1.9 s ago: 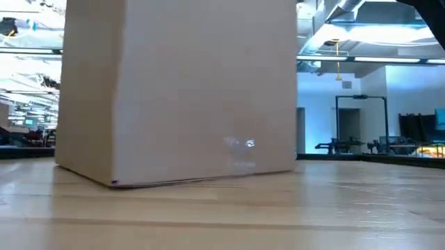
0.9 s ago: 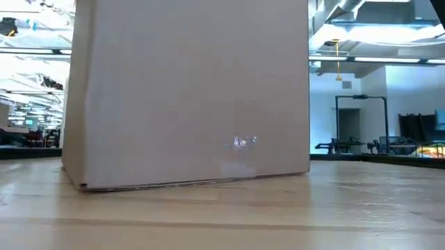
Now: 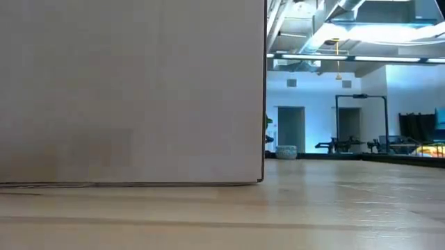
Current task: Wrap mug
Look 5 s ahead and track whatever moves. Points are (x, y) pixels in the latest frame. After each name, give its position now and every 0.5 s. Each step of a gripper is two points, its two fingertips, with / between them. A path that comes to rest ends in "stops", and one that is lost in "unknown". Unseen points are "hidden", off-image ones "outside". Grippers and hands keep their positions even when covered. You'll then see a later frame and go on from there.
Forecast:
brown cardboard box: (125, 73) (128, 73) (127, 73) (154, 75) (174, 75) (169, 75) (158, 75) (147, 75) (152, 75) (159, 75) (164, 75)

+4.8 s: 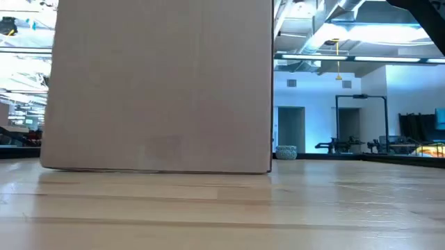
brown cardboard box: (161, 75) (168, 76) (175, 76) (173, 76) (170, 76) (170, 76) (170, 76) (170, 76) (174, 76) (180, 76) (182, 77)
left gripper: outside outside outside (61, 10)/(88, 0) (65, 9)/(92, 0) (71, 18)/(100, 0) (80, 35)/(110, 1) (78, 53)/(110, 17) (82, 68)/(117, 35) (83, 85)/(119, 55) (83, 92)/(120, 62)

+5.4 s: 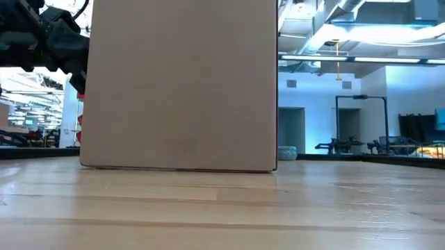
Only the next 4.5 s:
right gripper: outside outside outside outside (342, 52)/(375, 95) (339, 84)/(380, 113) stops

